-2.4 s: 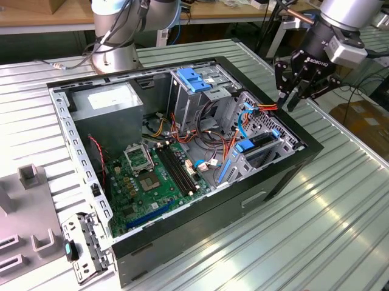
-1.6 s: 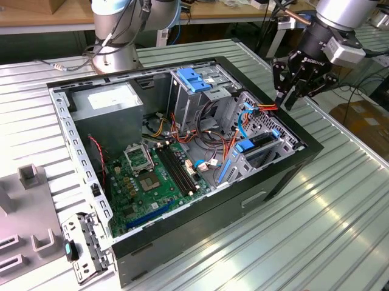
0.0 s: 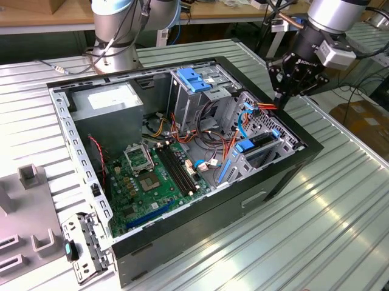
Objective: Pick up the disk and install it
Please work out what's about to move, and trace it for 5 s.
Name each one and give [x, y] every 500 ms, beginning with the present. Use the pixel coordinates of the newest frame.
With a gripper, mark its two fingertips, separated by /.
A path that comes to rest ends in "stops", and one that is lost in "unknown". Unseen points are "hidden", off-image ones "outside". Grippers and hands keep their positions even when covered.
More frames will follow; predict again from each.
gripper: [277, 103]/[281, 104] [279, 101]/[282, 101] [278, 101]/[281, 102] [275, 103]/[278, 103] [275, 103]/[278, 103] [272, 104]/[275, 105] stops

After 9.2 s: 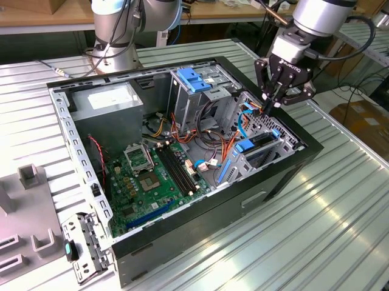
multicolored SATA power cable: [255, 110] [254, 110] [253, 111] [252, 112] [252, 113] [252, 115] [252, 117] [252, 119] [252, 120] stops
gripper: [267, 109]/[270, 110] [266, 110]/[269, 111] [266, 110]/[268, 112] [264, 111]/[266, 113] [263, 112]/[265, 114] [265, 115]/[267, 117] [265, 117]/[267, 119] [264, 119]/[266, 121] [266, 122]/[268, 124] stops

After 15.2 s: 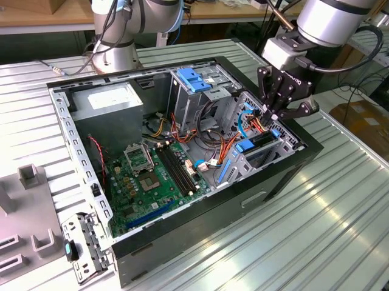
gripper: [268, 123]/[268, 123] [268, 122]/[269, 122] [270, 118]/[270, 118] [269, 117]/[269, 117] [268, 113]/[268, 113] [263, 108]/[263, 108] [258, 105]/[258, 105] [260, 107]/[260, 107] [260, 108]/[260, 109] [259, 108]/[262, 110] [260, 109]/[265, 111]

